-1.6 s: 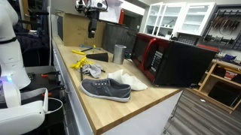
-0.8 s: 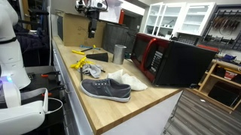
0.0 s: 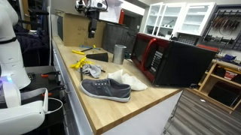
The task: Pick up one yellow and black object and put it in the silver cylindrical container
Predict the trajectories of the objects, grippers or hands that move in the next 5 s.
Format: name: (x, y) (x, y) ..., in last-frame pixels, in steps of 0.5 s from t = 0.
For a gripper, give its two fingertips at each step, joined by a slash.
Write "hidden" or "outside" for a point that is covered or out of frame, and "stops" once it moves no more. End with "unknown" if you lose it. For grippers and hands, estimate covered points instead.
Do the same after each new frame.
gripper: (93, 38)/(90, 38) (93, 38)/(90, 38) (93, 38)/(90, 38) (93, 38)/(90, 38) (93, 38)/(90, 38) (93, 38)/(90, 38) (93, 41)/(90, 40) (87, 47)/(84, 46) (83, 50)/(78, 48) (86, 50)/(80, 48) (86, 54)/(79, 51)

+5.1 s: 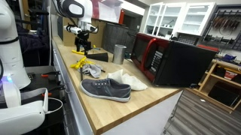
gripper: (86, 55)/(79, 52) (87, 57)/(79, 54) (86, 63)/(78, 60) (83, 62)/(80, 61) (82, 59)/(82, 59) (85, 58)/(81, 57) (87, 60)/(77, 56) (85, 61)/(75, 57) (88, 58)/(81, 54) (91, 59)/(88, 54) (92, 61)/(93, 55)

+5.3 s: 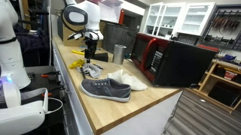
gripper: (89, 63)/(93, 57) (86, 63)/(90, 59) (84, 62)/(86, 60) (84, 60)/(84, 60) (84, 57)/(85, 57) (82, 60)/(85, 57) (84, 62)/(88, 58) (87, 64)/(88, 62) (86, 63)/(88, 61) (86, 61)/(87, 59) (86, 60)/(86, 60)

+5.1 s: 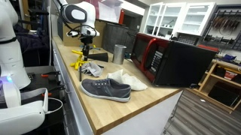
small yellow and black T-handle hex key: (89, 60) (89, 57) (89, 53) (89, 50) (89, 49) (91, 45) (93, 38) (100, 34) (101, 34) (105, 33) (112, 29)
gripper: (86, 60)/(86, 60) (88, 57)/(88, 57) (89, 52)/(90, 52) (89, 50)/(89, 50) (90, 49)/(90, 48) (91, 45)/(91, 45) (94, 39)/(95, 38) (101, 35)/(102, 34) (103, 35)/(103, 34) (107, 33)/(108, 33) (114, 32)/(115, 32)

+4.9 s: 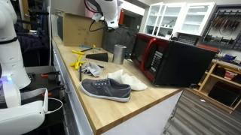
small yellow and black T-handle hex key: (110, 30) (115, 28) (119, 28) (120, 29) (121, 30) (122, 31) (120, 38) (117, 38) (118, 40) (120, 48) (119, 49)
gripper: (113, 31)/(113, 31) (118, 33)/(118, 33) (119, 32)/(119, 31) (118, 31)/(119, 31) (117, 35)/(117, 35) (118, 34)/(119, 34) (120, 38)/(120, 38) (116, 37)/(117, 37) (117, 39)/(118, 39) (118, 43)/(121, 42) (115, 44)/(123, 40)

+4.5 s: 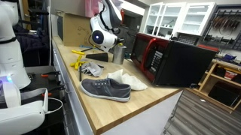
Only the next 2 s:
gripper: (118, 43)/(121, 42) (115, 44)/(123, 40) (112, 40)/(120, 33) (110, 43)/(115, 35) (105, 37)/(108, 29)

